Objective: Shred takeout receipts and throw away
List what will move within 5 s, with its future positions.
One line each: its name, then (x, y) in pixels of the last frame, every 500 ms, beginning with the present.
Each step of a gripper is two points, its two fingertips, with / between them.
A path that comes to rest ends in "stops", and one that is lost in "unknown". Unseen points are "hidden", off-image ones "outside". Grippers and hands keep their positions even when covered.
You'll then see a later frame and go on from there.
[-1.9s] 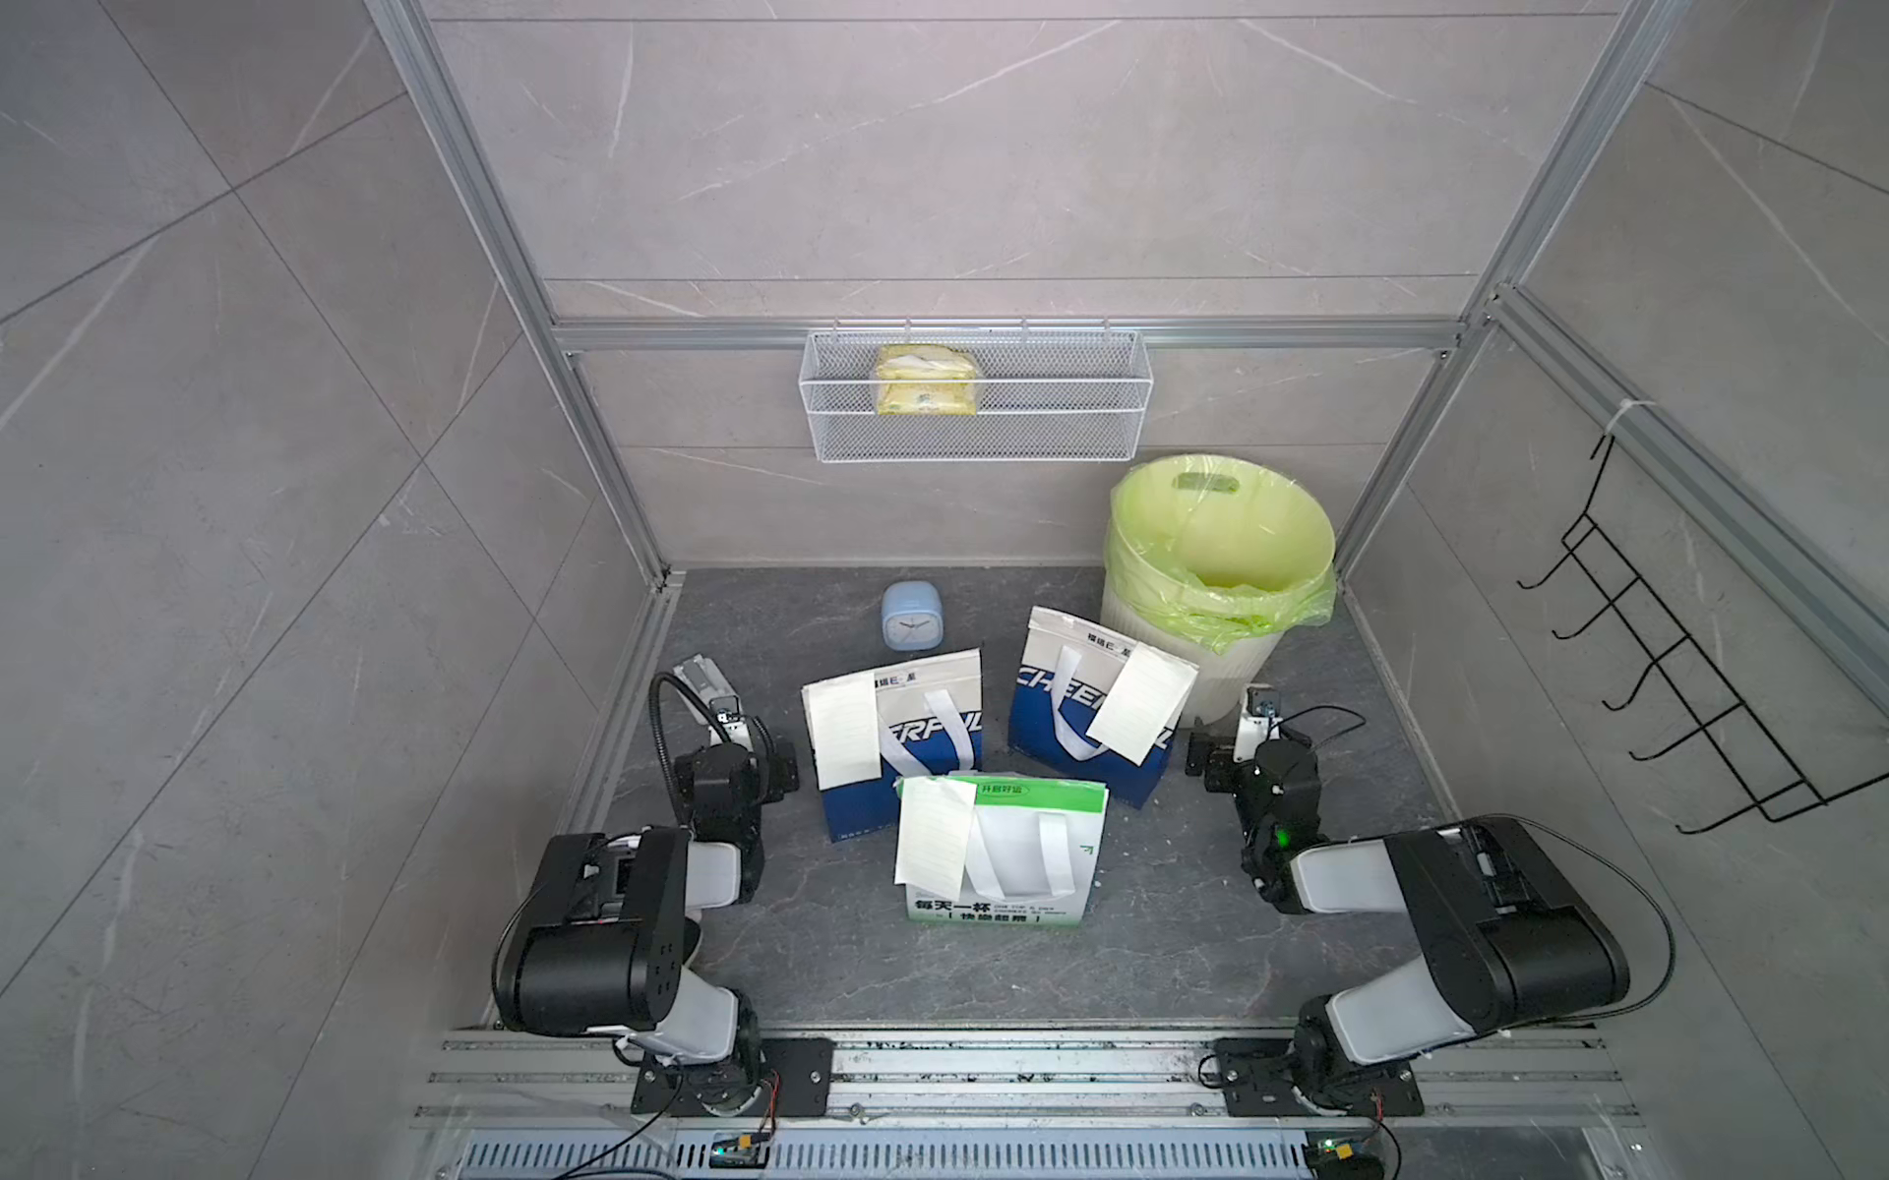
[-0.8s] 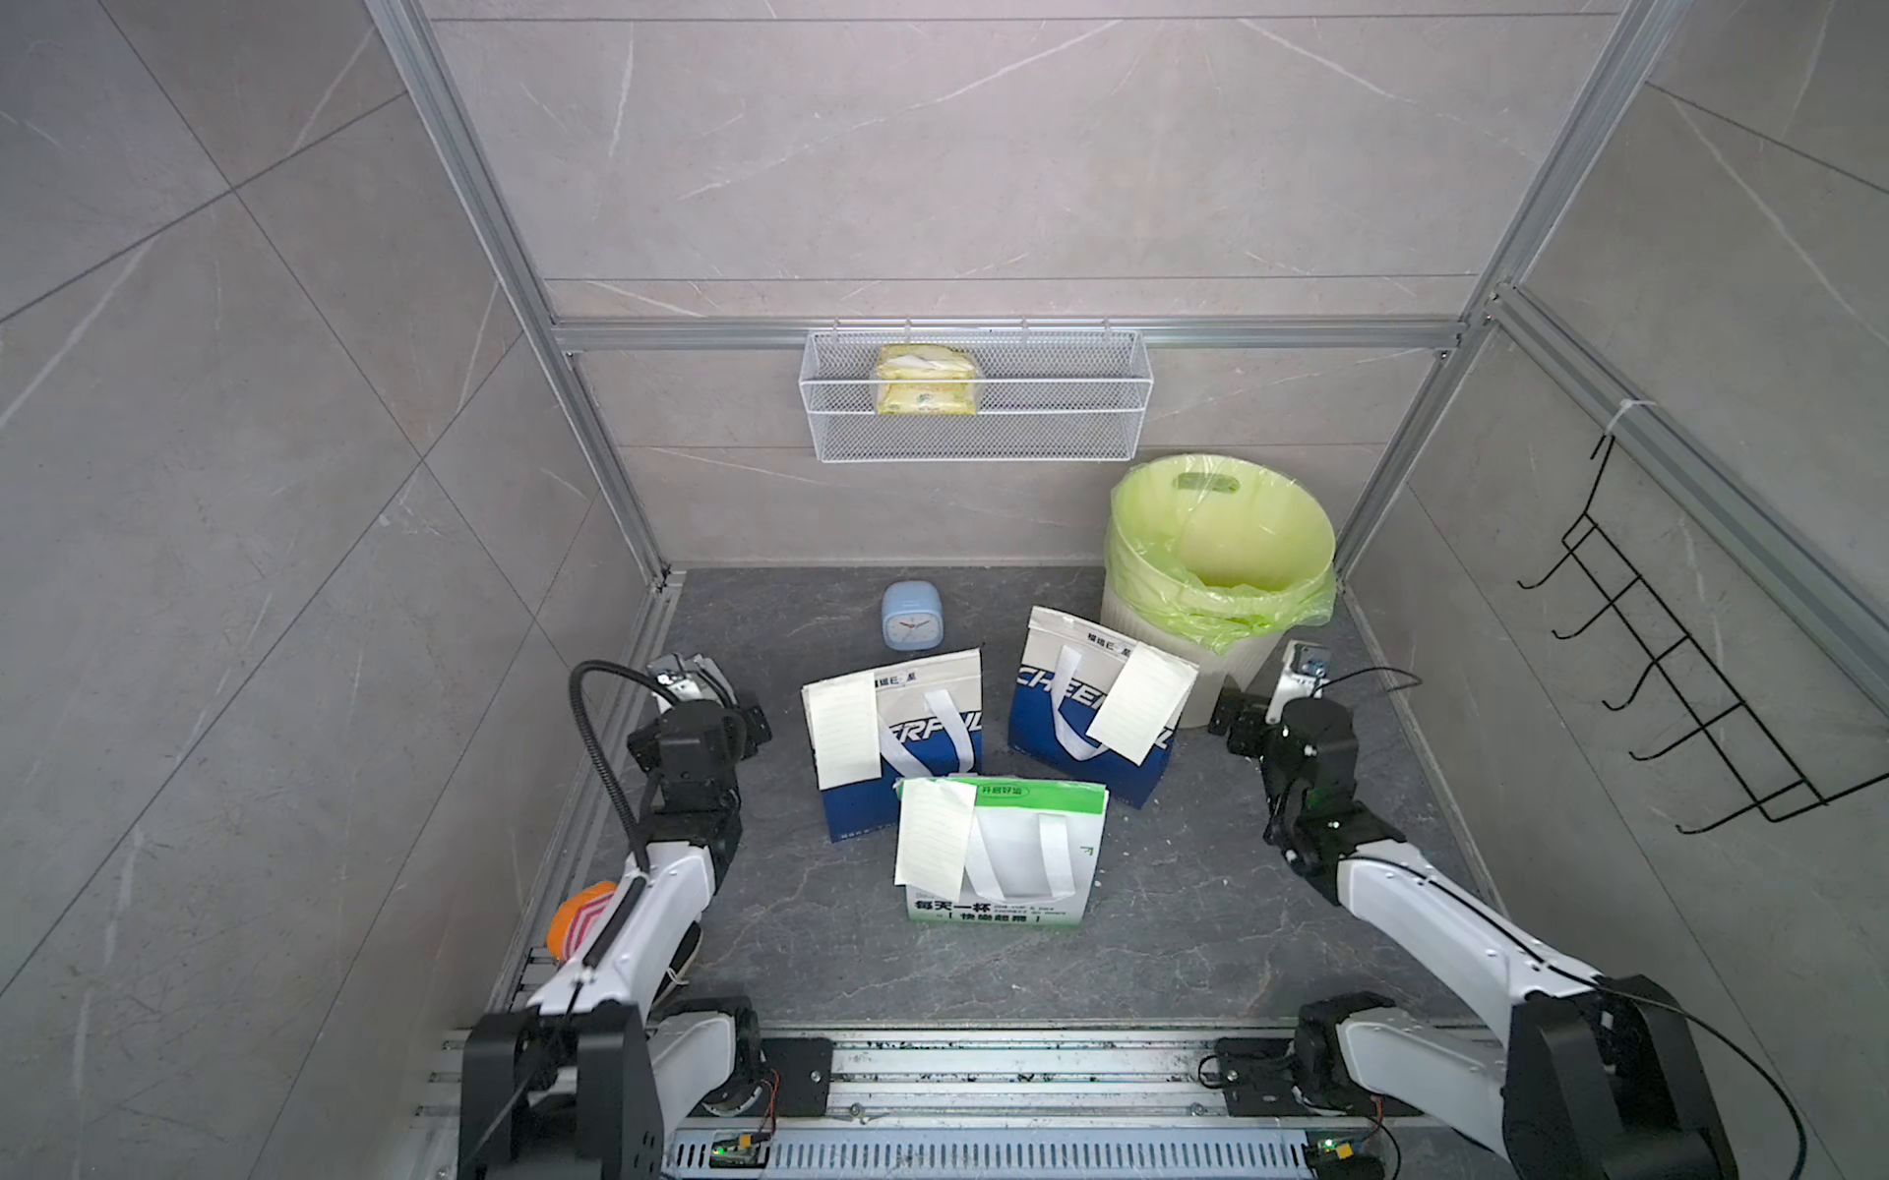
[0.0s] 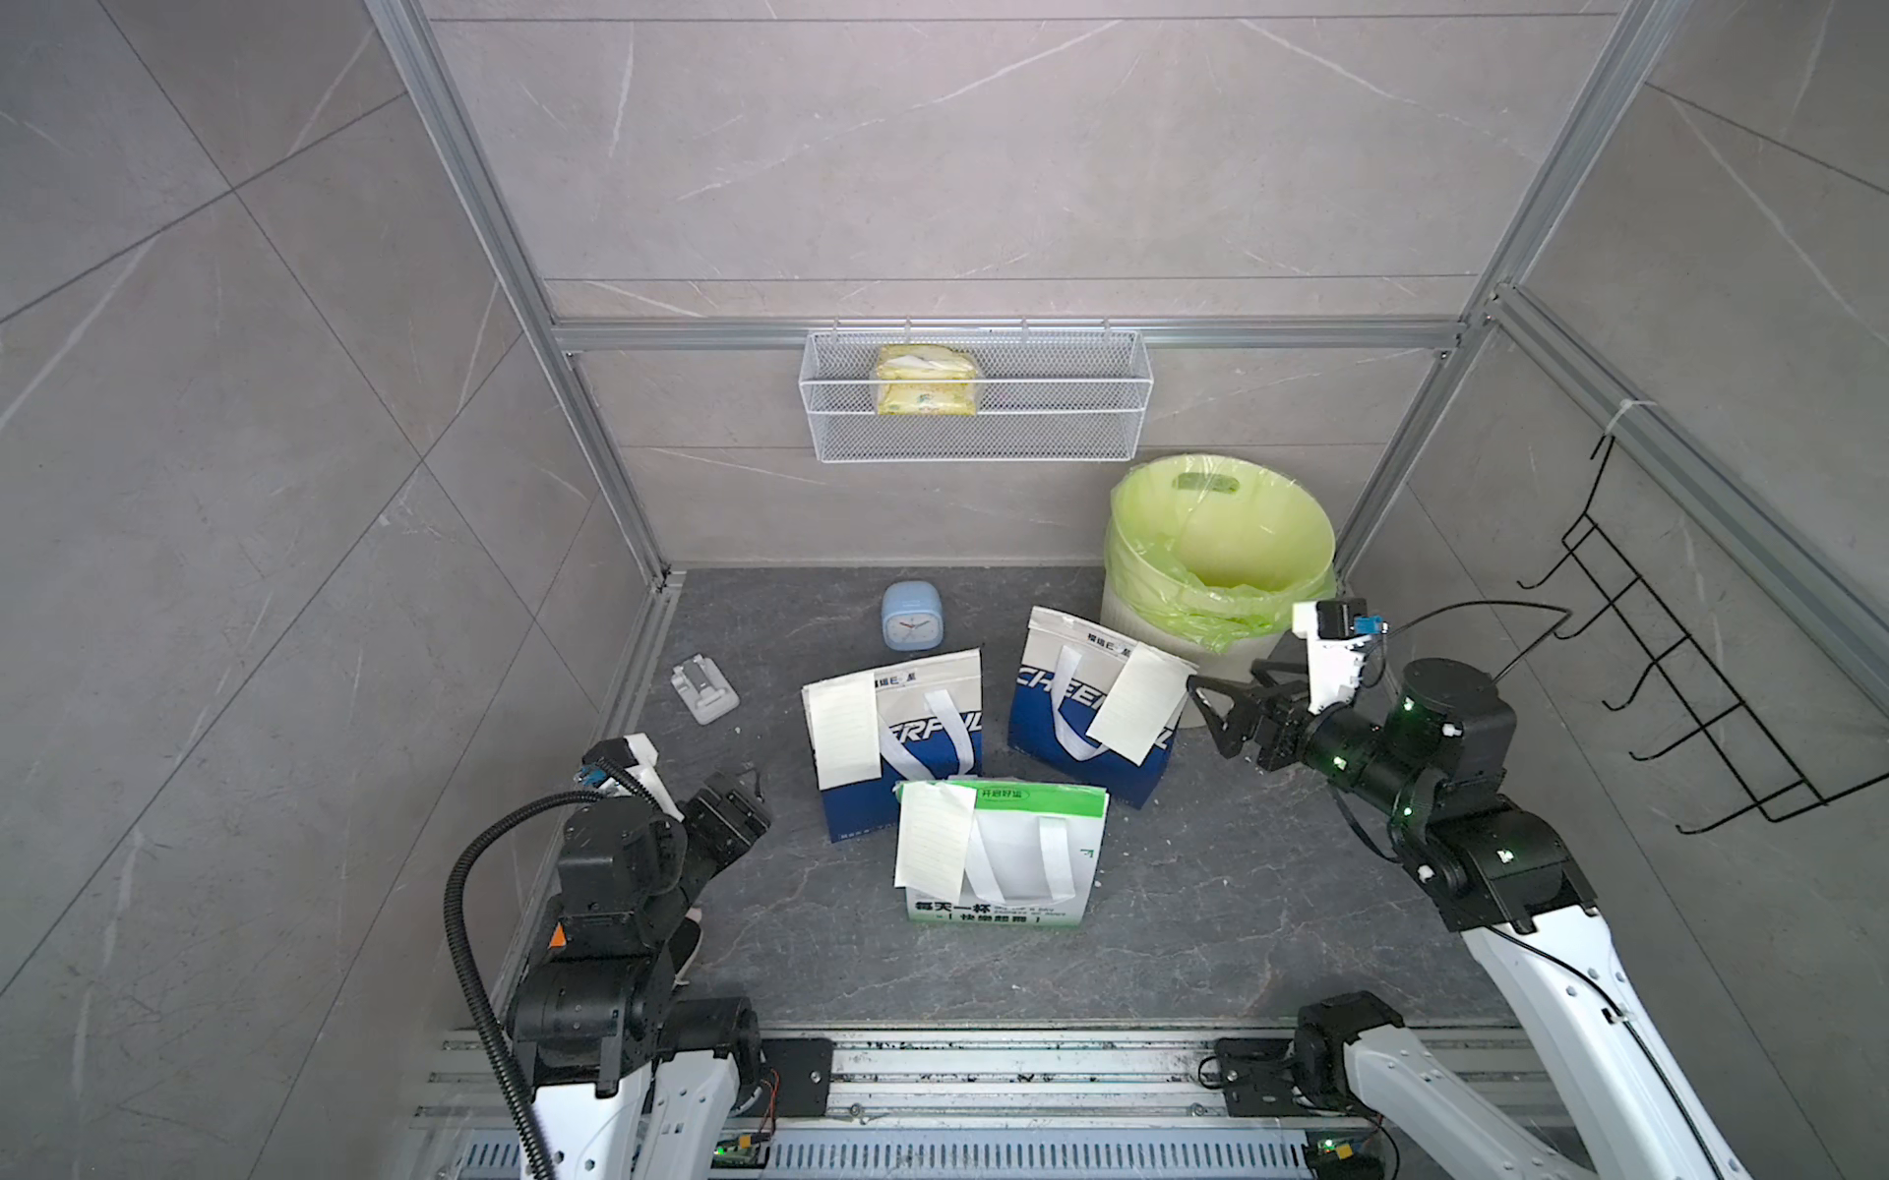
green and white takeout bag: (1003, 853) (1003, 853) (1003, 853) (1022, 836) (1039, 799) (1044, 791) (1048, 794) (1057, 802) (1068, 816) stops
white paper receipt: (933, 841) (933, 841) (933, 841) (959, 803) (989, 735) (999, 713) (1004, 711) (1006, 711) (1005, 705) (999, 673) (1030, 637)
robot's left gripper: (717, 802)/(762, 765) (773, 808)/(806, 776) (794, 798)/(822, 770) (799, 783)/(823, 754) (891, 763)/(919, 734) (949, 761)/(978, 733) (971, 732)/(988, 708) (985, 716)/(989, 709) (985, 687)/(985, 686) (987, 673)/(988, 673) (1017, 638)/(1018, 639)
robot's right gripper: (1189, 680)/(1250, 665) (1048, 782)/(1066, 714) (1007, 813)/(1018, 771) (1041, 790)/(1041, 788) (1083, 746)/(1085, 745) (1087, 743)/(1089, 742) (1088, 749)/(1090, 748) (1098, 745)/(1099, 744) (1103, 773)/(1106, 772) (1076, 783)/(1109, 776) (1109, 754)/(1172, 698)

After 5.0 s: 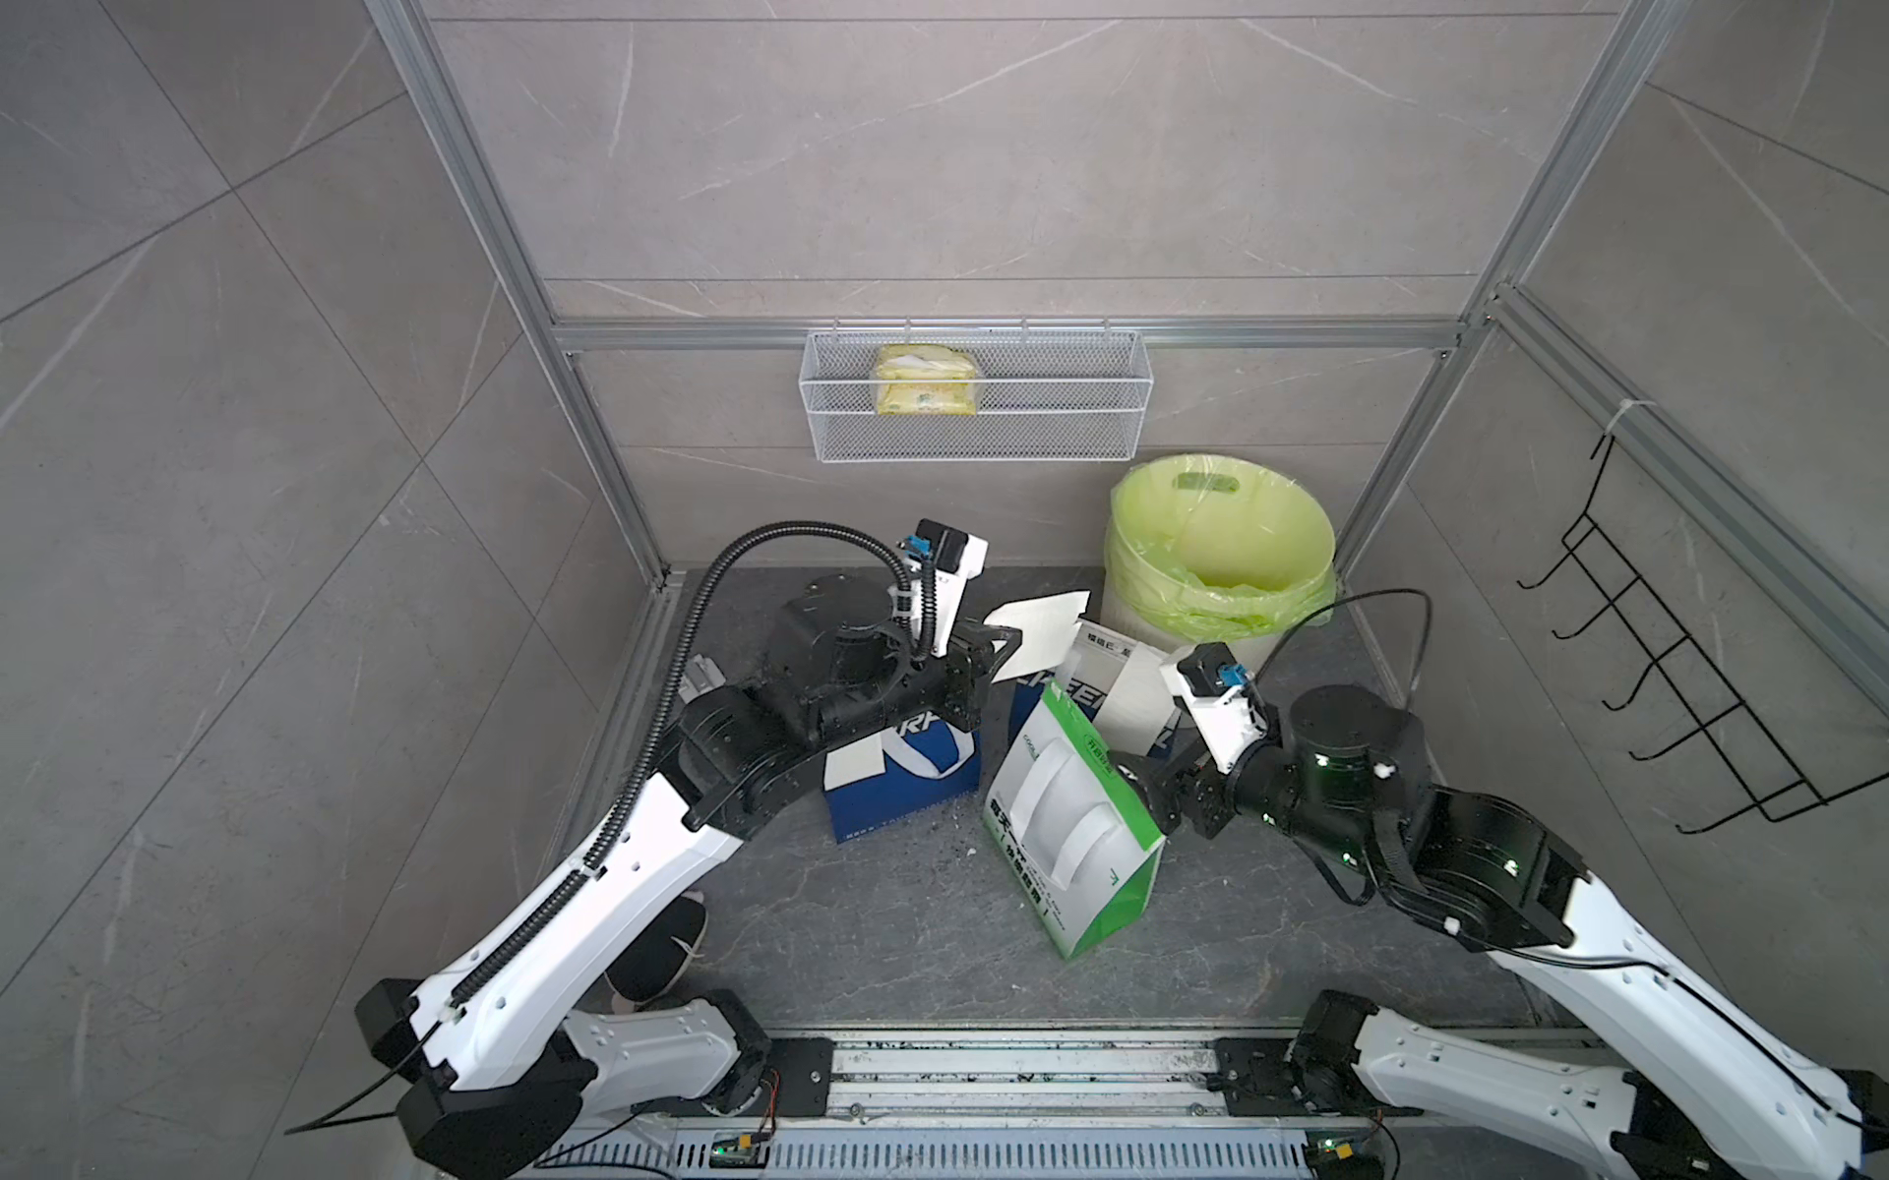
white paper receipt: (1030, 637) (1060, 647) (1075, 640) (1080, 639) (1081, 637) (1083, 631) (1083, 628) (1083, 631) (1085, 633) (1051, 599) (1038, 579)
robot's left gripper: (1017, 638)/(1018, 639) (1031, 662)/(1032, 663) (1052, 657)/(1053, 659) (1054, 653)/(1054, 655) (1035, 602)/(1066, 673) (1059, 569)/(1089, 629) (1078, 601)/(1098, 646) (1092, 617)/(1100, 638) (1097, 632)/(1098, 634) (1063, 564)/(1064, 565) (1046, 536)/(1047, 536)
robot's right gripper: (1109, 754)/(1172, 698) (1090, 702)/(1135, 609) (1101, 637)/(1121, 589) (1103, 632)/(1105, 623) (1111, 631)/(1112, 629) (1127, 628)/(1128, 627) (1127, 634)/(1128, 632) (1118, 639)/(1119, 638) (1114, 644)/(1114, 642) (1121, 672)/(1121, 671) (1149, 650)/(1149, 648)

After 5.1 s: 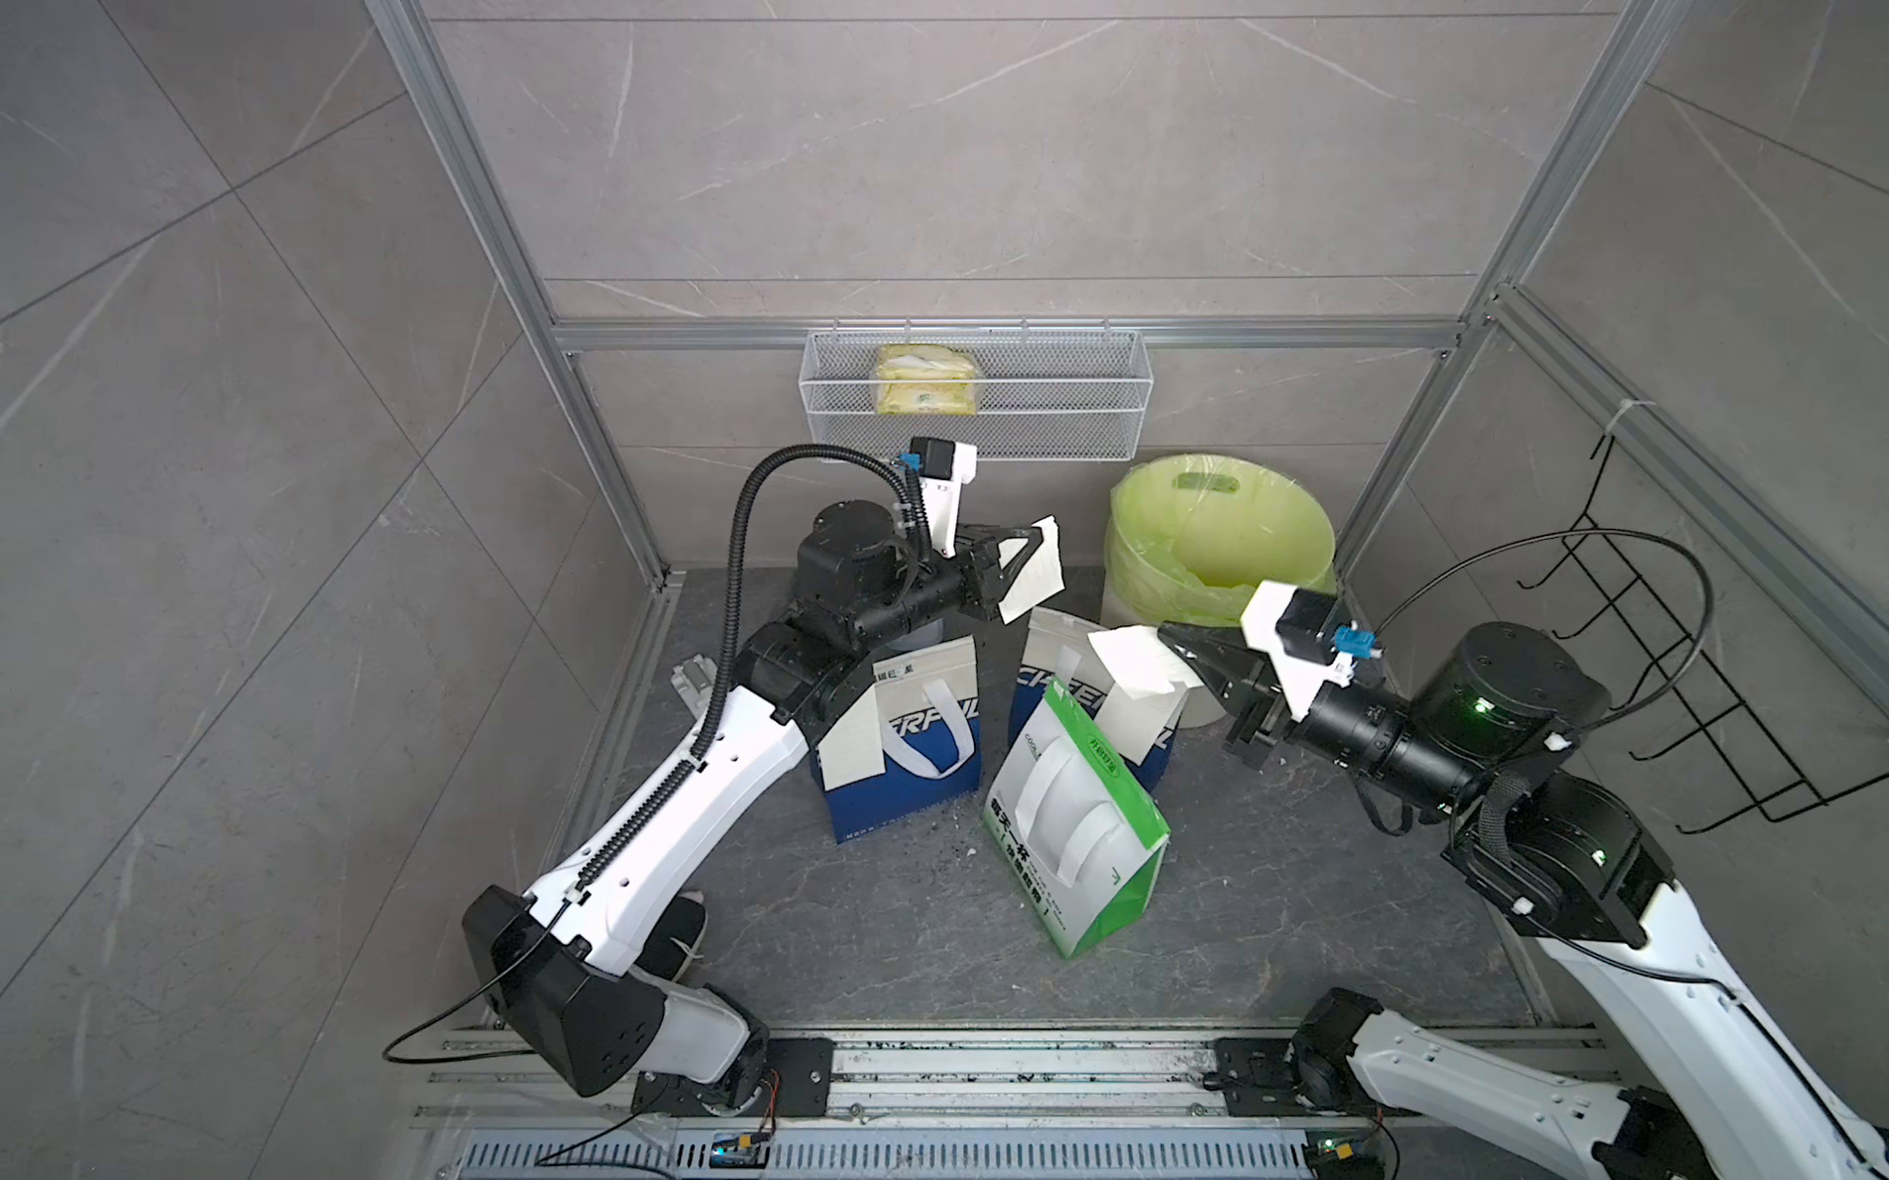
white paper receipt: (1036, 575) (1057, 573) (1060, 570) (1060, 569) (1063, 569) (1065, 569) (1064, 570) (1068, 575) (1073, 580) (1074, 584) (1084, 615)
robot's left gripper: (1038, 534)/(1039, 535) (1012, 517)/(1012, 516) (1027, 515)/(1027, 513) (1037, 522)/(1037, 517) (1046, 526)/(1046, 521) (1055, 531)/(1055, 527) (1068, 531)/(1068, 530) (1078, 527)/(1078, 527) (1086, 532)/(1087, 532) (1090, 534)/(1091, 534) (1036, 554)/(1075, 616)
robot's right gripper: (1158, 628)/(1158, 626) (1122, 553)/(1122, 553) (1097, 555)/(1098, 555) (1095, 553)/(1096, 553) (1097, 551)/(1098, 552) (1094, 543)/(1095, 543) (1077, 560)/(1149, 546) (1098, 592)/(1131, 566) (1096, 585)/(1128, 561) (1097, 579)/(1098, 579) (1117, 605)/(1118, 604)

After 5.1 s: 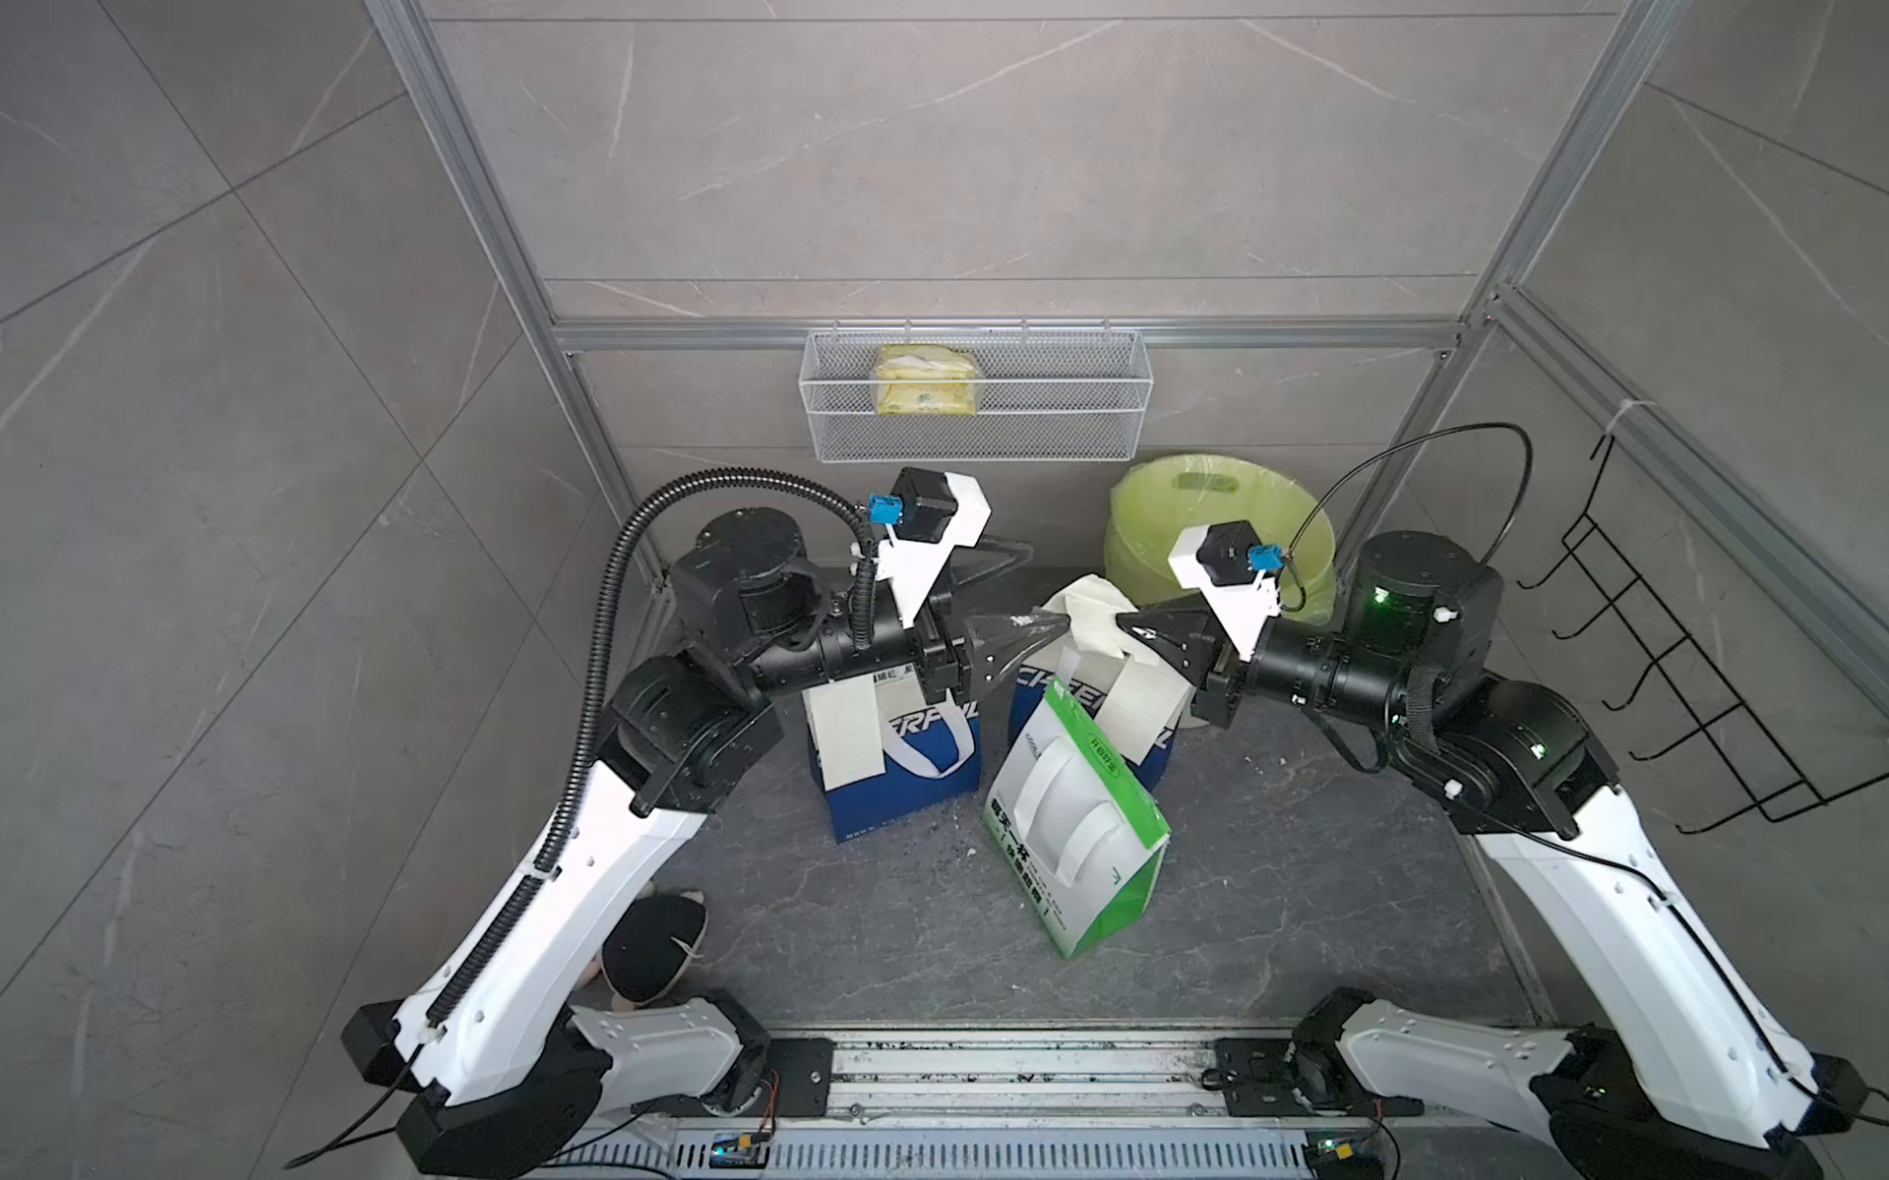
white paper receipt: (1086, 622) (1083, 640) (1083, 644) (1084, 645) (1087, 643) (1093, 645) (1103, 648) (1112, 631) (1076, 555) (1113, 523) (1196, 520)
robot's left gripper: (1033, 554)/(1067, 622) (1076, 603)/(1094, 671) (1103, 639)/(1108, 670) (1111, 646)/(1111, 648) (1106, 608)/(1120, 665) (1107, 632)/(1114, 656) (1109, 654)/(1109, 655) (1117, 625)/(1117, 626) (1075, 515)/(1076, 516) (1144, 490)/(1145, 490) (1215, 499)/(1216, 499)
robot's right gripper: (1118, 617)/(1119, 616) (1117, 640)/(1118, 638) (1110, 634)/(1111, 633) (1111, 638)/(1111, 637) (1122, 644)/(1122, 642) (1122, 644)/(1122, 642) (1126, 656)/(1126, 655) (1134, 646)/(1135, 644) (1154, 684)/(1154, 683) (1227, 512)/(1228, 512) (1309, 510)/(1311, 511)

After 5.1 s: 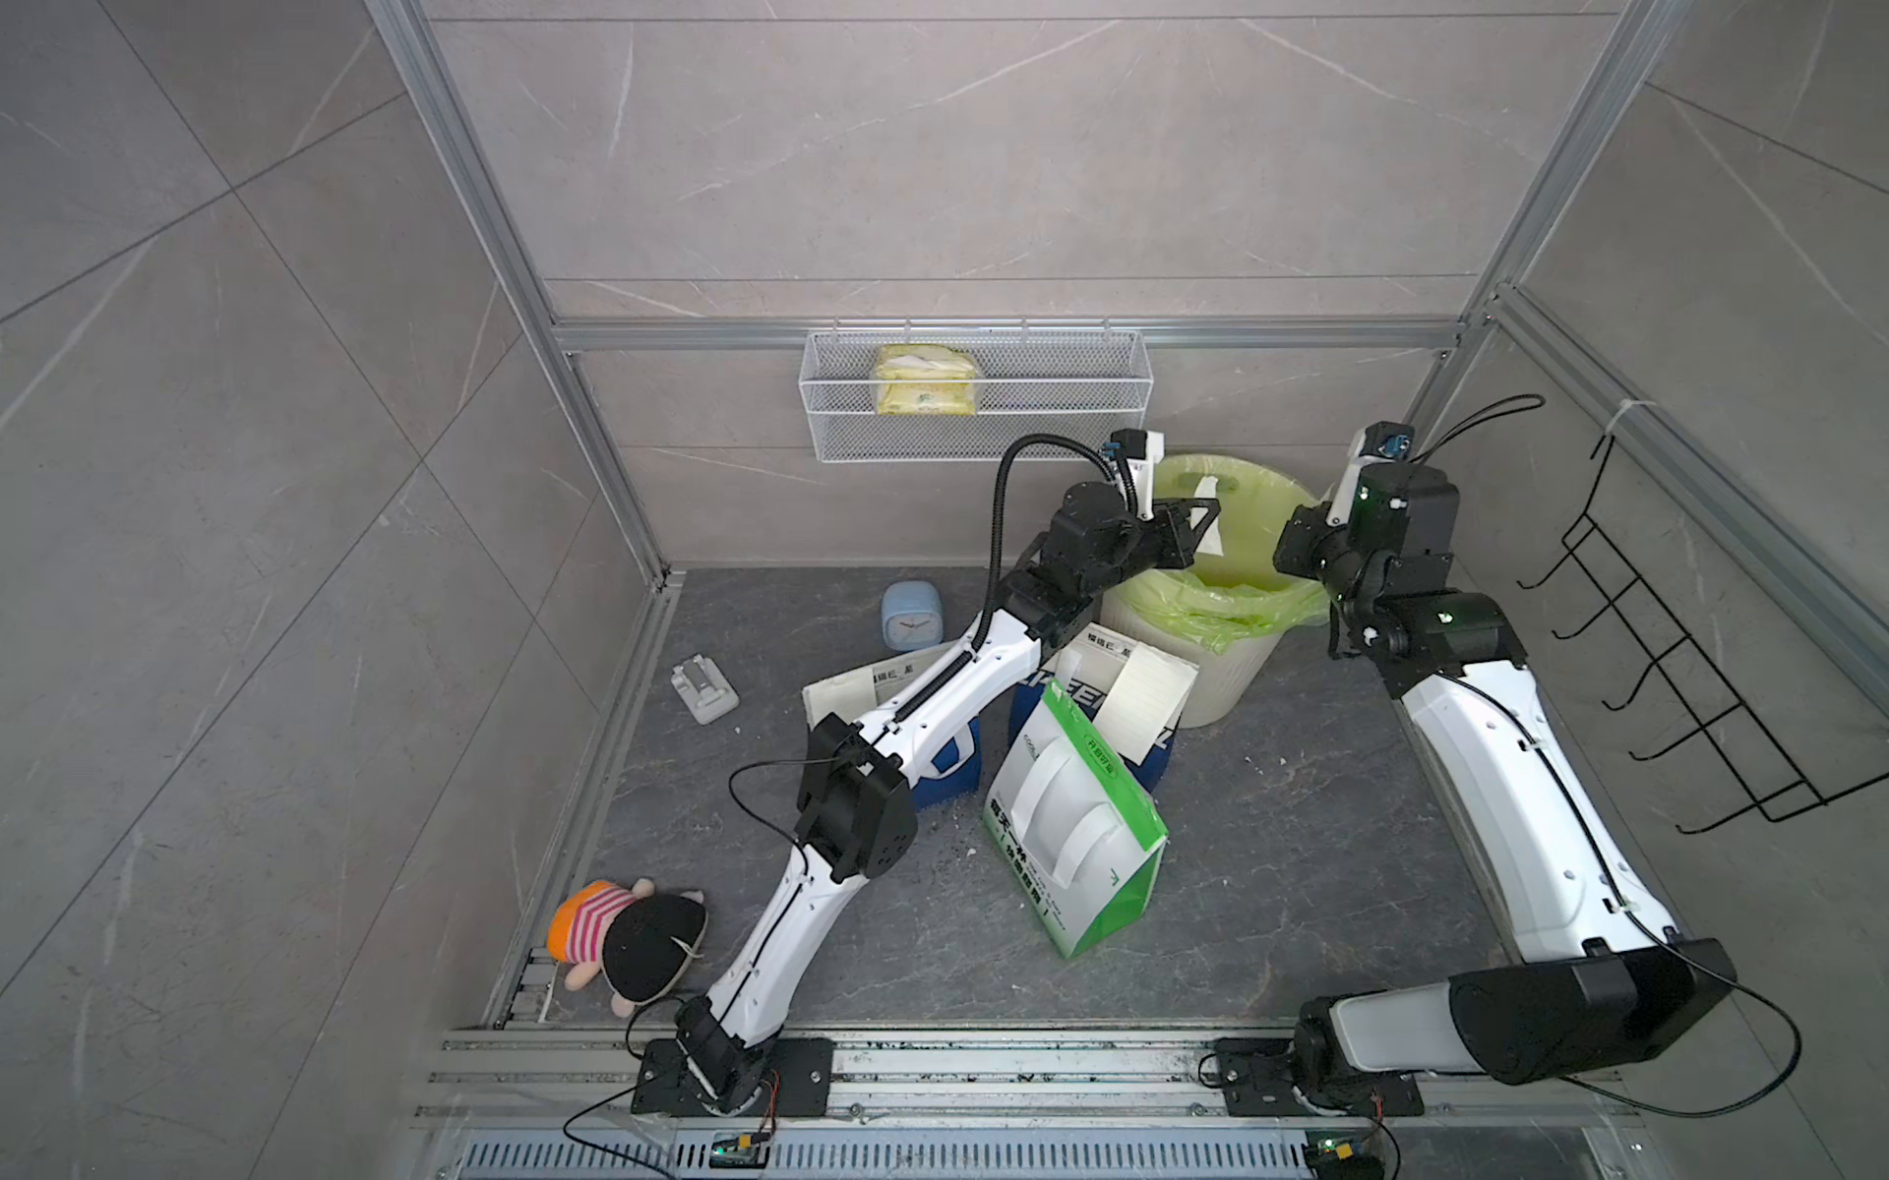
blue and white takeout bag: (894, 737) (894, 737) (894, 737) (894, 737) (894, 737) (894, 739) (894, 742) (891, 718) (904, 653) (919, 614) (924, 619)
white paper receipt: (844, 729) (844, 729) (844, 729) (844, 729) (844, 729) (844, 729) (842, 729) (837, 686) (857, 601) (883, 546) (887, 546)
robot's left gripper: (1216, 502)/(1217, 502) (1195, 508)/(1224, 505) (1201, 495)/(1241, 493) (1051, 457)/(1111, 467) (818, 675)/(873, 671) (768, 763)/(816, 745) (768, 784)/(813, 763) (779, 772)/(823, 752) (807, 706)/(860, 677) (800, 617)/(815, 579) (838, 606)/(845, 575)
robot's right gripper: (1313, 513)/(1314, 513) (1271, 521)/(1298, 529) (1255, 523)/(1304, 538) (1183, 551)/(1230, 549) (979, 663)/(1007, 612) (894, 669)/(910, 615) (889, 686)/(896, 654) (898, 677)/(898, 675) (928, 604)/(929, 602) (970, 559)/(971, 558) (964, 568)/(965, 567)

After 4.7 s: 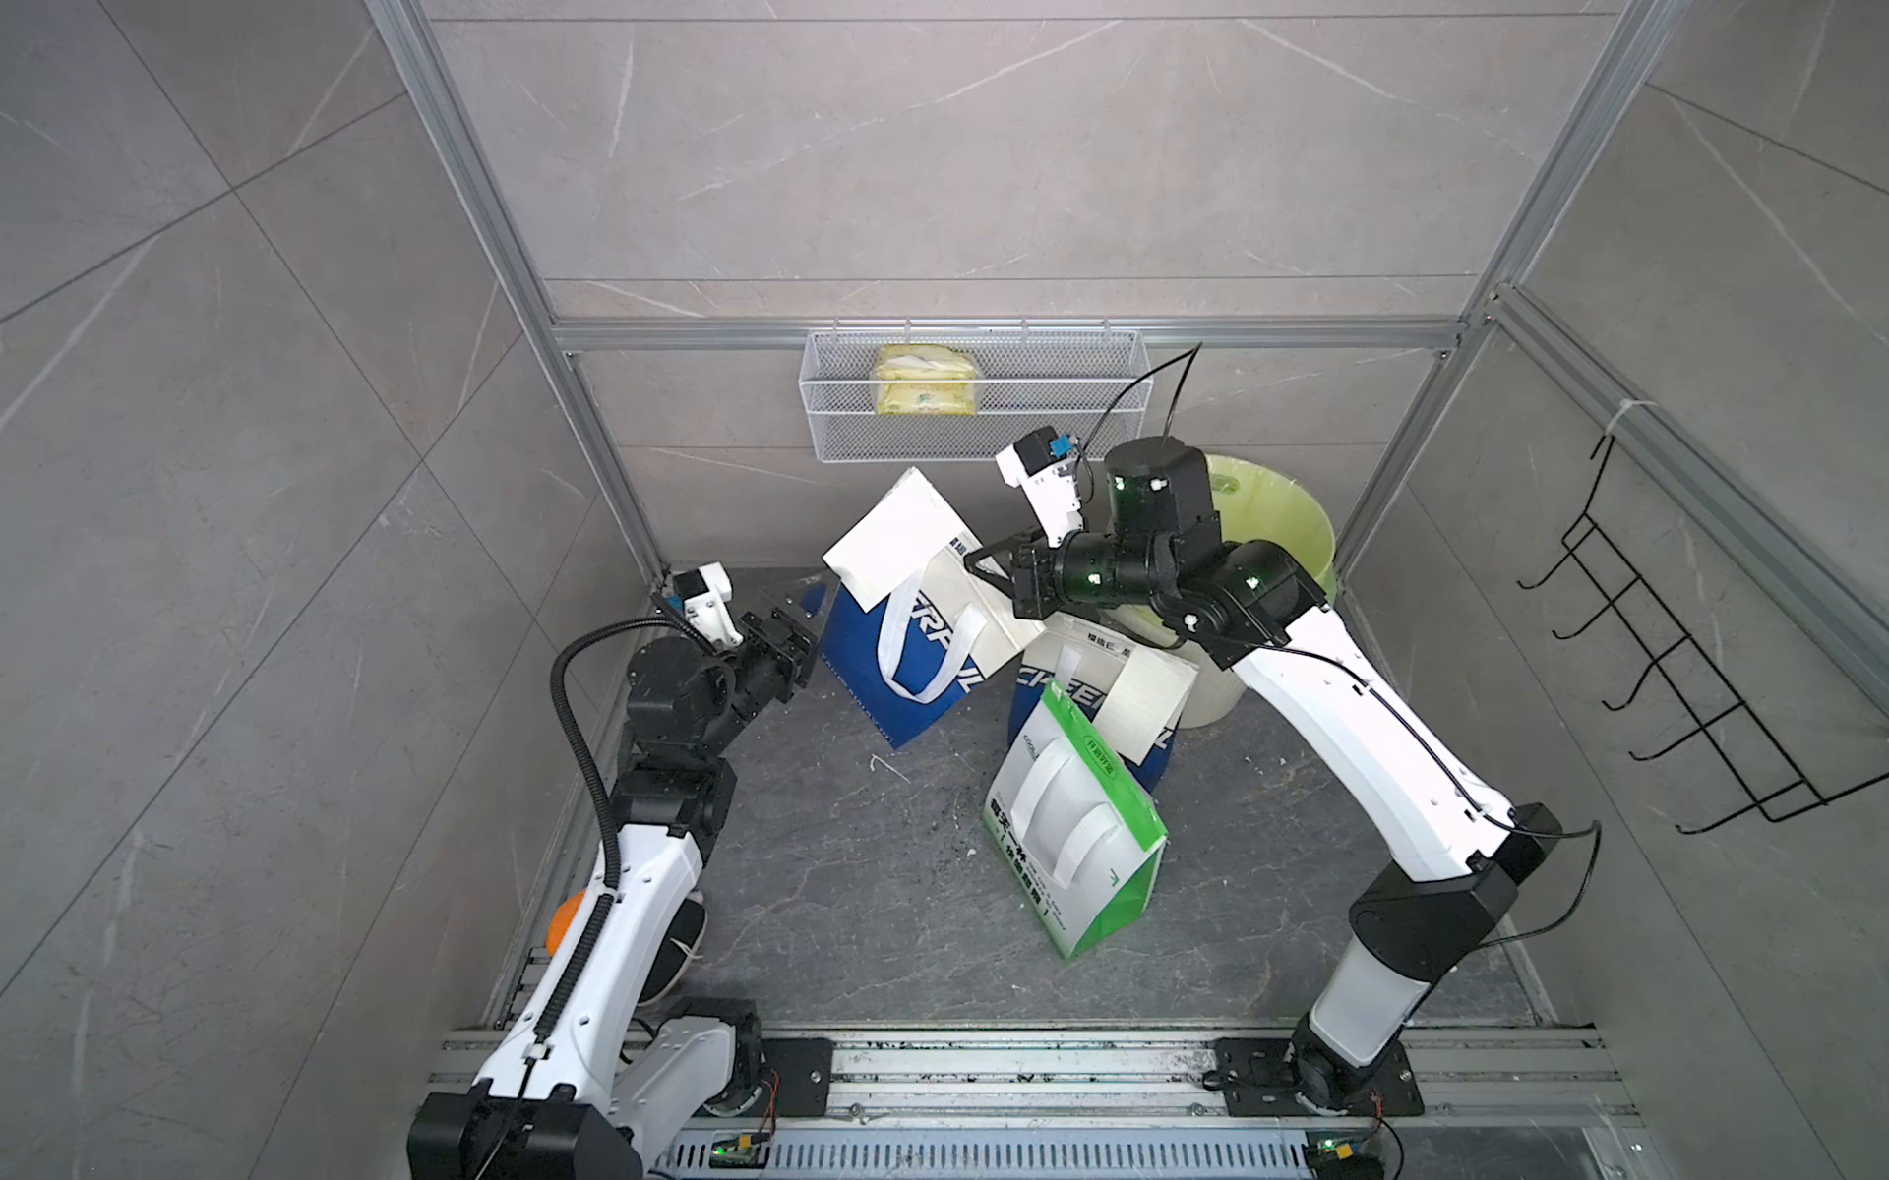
blue and white takeout bag: (924, 611) (924, 624) (929, 634) (932, 646) (931, 662) (925, 686) (885, 715) (852, 735) stops
white paper receipt: (891, 540) (885, 550) (881, 558) (882, 567) (859, 578) (848, 555) (838, 558) (872, 571) (986, 618) (1033, 660) (1044, 664)
robot's left gripper: (826, 614)/(836, 578) (846, 601)/(850, 573) (876, 582)/(875, 568) (892, 590)/(893, 584) (889, 592)/(889, 591) (864, 573)/(864, 572) (839, 587)/(840, 587) (867, 591)/(868, 591) (980, 648)/(981, 650) (1015, 687)/(1015, 688) (1020, 685)/(1021, 686)
robot's right gripper: (968, 561)/(969, 560) (962, 571)/(963, 571) (963, 583)/(964, 582) (967, 590)/(968, 590) (965, 602)/(966, 602) (952, 639)/(953, 638) (879, 648)/(915, 634) (977, 627)/(1019, 599) (1087, 621)/(1126, 569) (1083, 631)/(1108, 560) (1071, 655)/(1076, 602)

